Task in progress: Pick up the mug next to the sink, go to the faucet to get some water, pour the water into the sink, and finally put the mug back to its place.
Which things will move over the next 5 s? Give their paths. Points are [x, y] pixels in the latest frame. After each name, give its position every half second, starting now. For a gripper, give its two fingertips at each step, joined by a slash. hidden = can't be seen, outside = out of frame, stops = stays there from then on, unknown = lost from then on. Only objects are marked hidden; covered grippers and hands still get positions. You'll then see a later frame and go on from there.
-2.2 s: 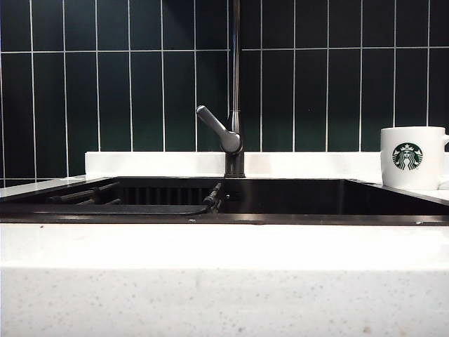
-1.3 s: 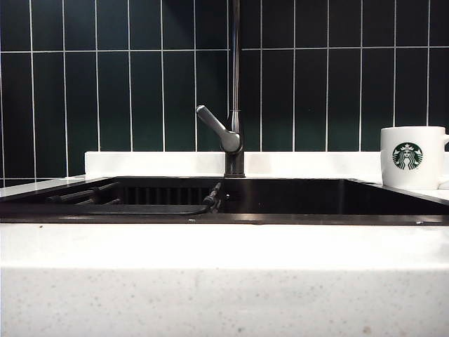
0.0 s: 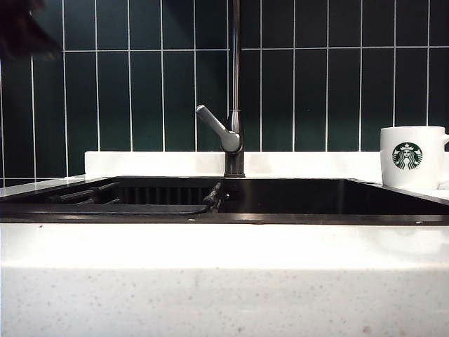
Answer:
white Starbucks mug: [413, 158] [413, 158] [413, 158] [413, 158] [413, 158] [413, 158] [419, 158] [425, 157] [415, 151] [407, 138] [344, 94]
robot's left gripper: [54, 50]/[62, 48] [92, 72]/[99, 71] [110, 82]/[119, 81] [114, 81]/[124, 80] [119, 94]/[128, 93] [121, 94]/[131, 93] [122, 94]/[131, 93] [122, 94]/[131, 93] [121, 98]/[131, 96] [121, 99]/[131, 97] [140, 104]/[147, 102]
robot's right gripper: outside outside outside outside outside outside outside outside outside [443, 138]/[446, 138] [369, 103]/[372, 103]

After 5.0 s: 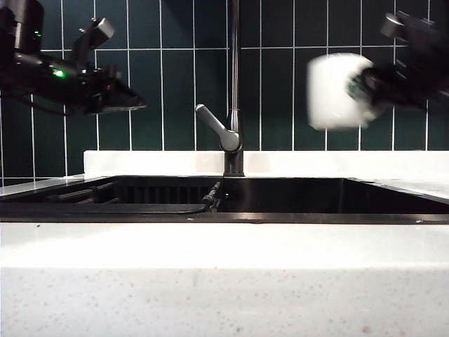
white Starbucks mug: [340, 91] [291, 51] [265, 43] [253, 38] [237, 26] [234, 28] [234, 37] [234, 45] [234, 53] [234, 58] [250, 67]
robot's left gripper: [141, 103]/[149, 101] [167, 100]/[173, 98] [189, 110]/[195, 107] [209, 107]/[214, 104] [209, 107]/[214, 105] [213, 113]/[216, 109] [212, 117]/[217, 113] [210, 118]/[215, 116] [210, 119]/[216, 117] [205, 117]/[213, 117] [196, 75]/[204, 71]
robot's right gripper: [365, 100]/[367, 100] [313, 64]/[315, 65] [286, 63]/[288, 64] [281, 47]/[284, 48] [259, 45]/[261, 46] [259, 50]/[261, 50] [258, 58]/[260, 59] [258, 63]/[260, 64] [258, 69]/[259, 69] [257, 74]/[259, 74] [266, 69]/[268, 69]

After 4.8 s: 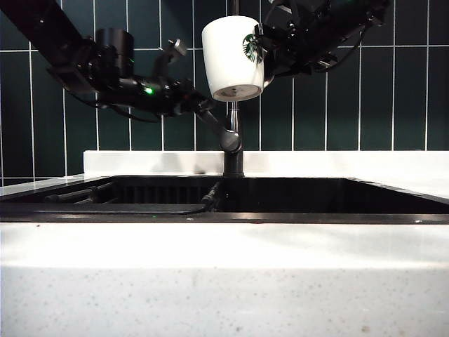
white Starbucks mug: [234, 59] [271, 78] [307, 98] [334, 103] [334, 103] [311, 96] [315, 94] [356, 94] [388, 111] [407, 132] [414, 147]
robot's left gripper: [203, 105]/[212, 103] [185, 54]/[194, 48] [158, 32]/[162, 29] [144, 66]/[145, 65] [140, 105]/[142, 104] [148, 91]/[150, 90] [147, 87]/[149, 86] [131, 65]/[133, 65] [132, 67]/[134, 67] [109, 80]/[111, 80] [95, 83]/[97, 83]
robot's right gripper: [258, 74]/[260, 74] [279, 66]/[281, 66] [317, 76]/[319, 75] [336, 76]/[336, 75] [328, 72]/[328, 70] [286, 64]/[286, 62] [297, 66]/[297, 64] [388, 75]/[390, 74] [437, 102]/[440, 102] outside outside

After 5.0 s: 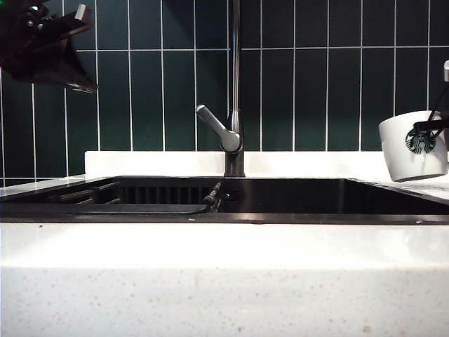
white Starbucks mug: [414, 146] [413, 155] [416, 157] [420, 158] stops
robot's left gripper: [95, 84]/[98, 83] [92, 74]/[94, 74] [92, 75]/[94, 75] [92, 76]/[94, 75] [69, 45]/[71, 44] [15, 27]/[17, 25] [0, 56]/[3, 55] [2, 55]/[4, 53] [7, 111]/[10, 110] [9, 103]/[12, 103] [3, 102]/[6, 101]

